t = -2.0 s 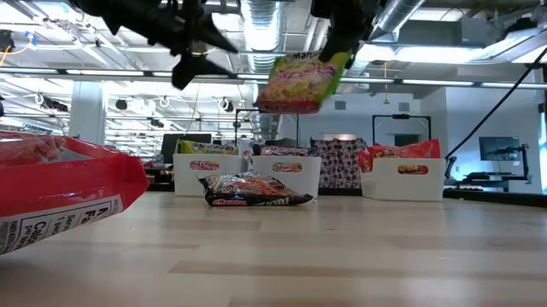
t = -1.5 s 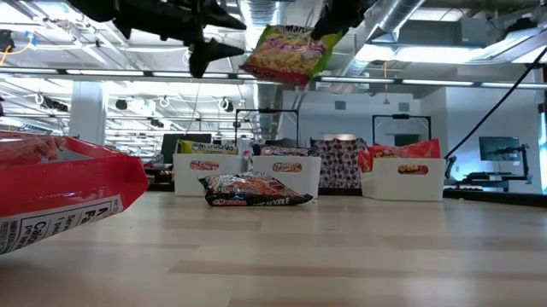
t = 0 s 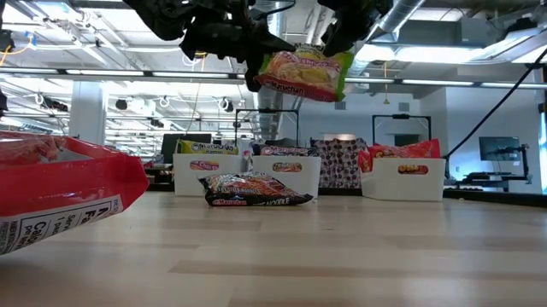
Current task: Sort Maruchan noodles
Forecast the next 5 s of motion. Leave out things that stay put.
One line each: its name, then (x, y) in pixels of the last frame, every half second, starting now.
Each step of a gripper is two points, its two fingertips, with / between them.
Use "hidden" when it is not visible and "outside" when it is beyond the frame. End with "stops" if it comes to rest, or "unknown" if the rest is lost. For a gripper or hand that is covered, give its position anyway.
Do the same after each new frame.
green and pink Maruchan ramen packet: (304, 72) (247, 80) (224, 110) (213, 141) (215, 153) (214, 159) stops
robot's left gripper: (294, 50)/(294, 50) (245, 55)/(245, 55) (215, 80)/(216, 80) (209, 121)/(209, 120) (214, 136)/(214, 136) (203, 151)/(207, 149) (209, 149)/(216, 141) (216, 131)/(223, 122) (241, 73)/(244, 58) (231, 24)/(229, 4) outside
robot's right gripper: (324, 54)/(320, 59) (316, 35)/(313, 41) (317, 37)/(314, 43) (316, 37)/(314, 43) (316, 37)/(315, 43) (316, 37)/(315, 43) (316, 37)/(315, 43) (321, 40)/(319, 47) (328, 37)/(323, 48) (350, 22)/(349, 44) outside/(435, 33)

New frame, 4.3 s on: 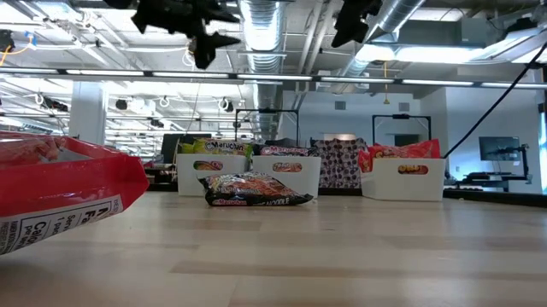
black Maruchan Fire Noodle packet: (252, 190) (252, 190) (252, 190) (252, 190) (252, 190) (252, 190) (247, 190) (238, 190) (244, 190) (273, 145) (289, 137)
robot's left gripper: (241, 42)/(241, 24) (218, 5)/outside outside outside outside outside (234, 5)/outside stops
robot's right gripper: (335, 29)/(332, 47) (399, 8)/(400, 37) outside/(469, 36) (347, 38)/(340, 65) (274, 67)/(272, 78) (248, 128)/(248, 131) (248, 185)/(248, 184) (247, 208)/(249, 206) (245, 197)/(245, 197) (268, 132)/(269, 132) (283, 119)/(284, 119)

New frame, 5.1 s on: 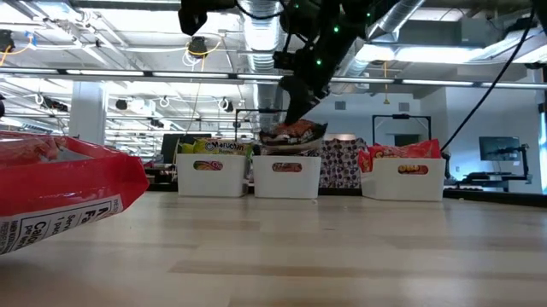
black Maruchan Fire Noodle packet: (291, 137) (284, 152) (286, 152) (287, 151) (287, 152) (291, 154) stops
robot's left gripper: (235, 4)/outside (235, 10)/outside (235, 11)/outside (235, 11)/outside (235, 11)/outside (234, 14)/outside (233, 16)/outside outside outside outside outside
robot's right gripper: (286, 124)/(286, 124) (283, 146)/(284, 146) (287, 154)/(290, 153) (281, 126)/(289, 127) (284, 148)/(292, 151) (287, 168)/(295, 171) (286, 143)/(293, 147) (281, 109)/(290, 122) (264, 59)/(272, 83) outside/(219, 22) outside

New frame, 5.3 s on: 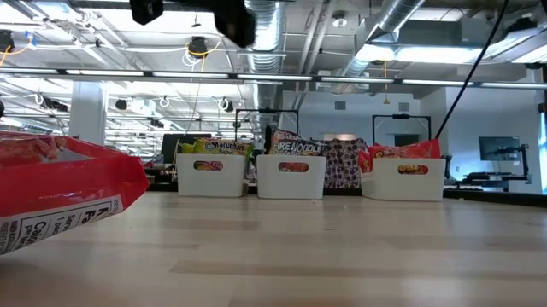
red Saucy Noods packet: (58, 188) (58, 190) (59, 191) (60, 192) (55, 203) (50, 196) (197, 84) (355, 83) (400, 82) (415, 123) (405, 144)
robot's left gripper: outside outside outside outside outside outside (186, 0)/outside (189, 7)/outside (194, 16)/outside (197, 22)/(199, 1) (197, 23)/(200, 2)
robot's right gripper: outside outside/(88, 66) (26, 124)/(101, 196) (13, 125)/(101, 207) (59, 167)/(101, 202) (93, 153)/(94, 154) (246, 47)/(246, 47) (360, 54)/(360, 54) (405, 56)/(405, 56) (419, 99)/(419, 99) (405, 125)/(405, 125)

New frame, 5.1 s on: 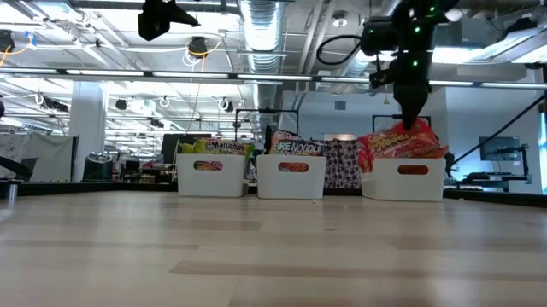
robot's left gripper: (197, 23)/(200, 2) (197, 23)/(200, 2) (197, 28)/(201, 9) (198, 28)/(202, 10) (198, 28)/(202, 10) (198, 29)/(202, 11) (198, 30)/(202, 13) (198, 30)/(202, 13) (198, 25)/(200, 7) stops
robot's right gripper: (404, 129)/(404, 129) (408, 132)/(411, 130) (423, 111)/(430, 112) (422, 147)/(430, 147) (430, 164)/(436, 163) (436, 134)/(443, 134) (443, 85)/(453, 92) (545, 44)/outside outside outside outside

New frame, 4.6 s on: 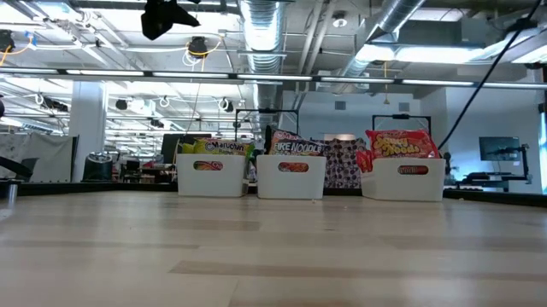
green and pink Maruchan ramen packet: hidden hidden hidden hidden hidden hidden hidden (262, 72) (276, 80) (279, 85) (274, 82)
robot's left gripper: (198, 24)/(199, 5) (198, 24)/(200, 5) (197, 24)/(200, 5) (198, 24)/(200, 4) (196, 16)/outside (197, 21)/(199, 1) (199, 32)/(206, 16) (206, 36)/(215, 19) (237, 61)/(247, 46) (248, 73)/(258, 58) (249, 71)/(258, 56)
robot's right gripper: outside outside outside outside outside (305, 57)/(307, 58) (267, 75)/(268, 76) (273, 76)/(273, 75) (288, 84)/(288, 84) (292, 89)/(292, 89) (281, 83)/(280, 82)

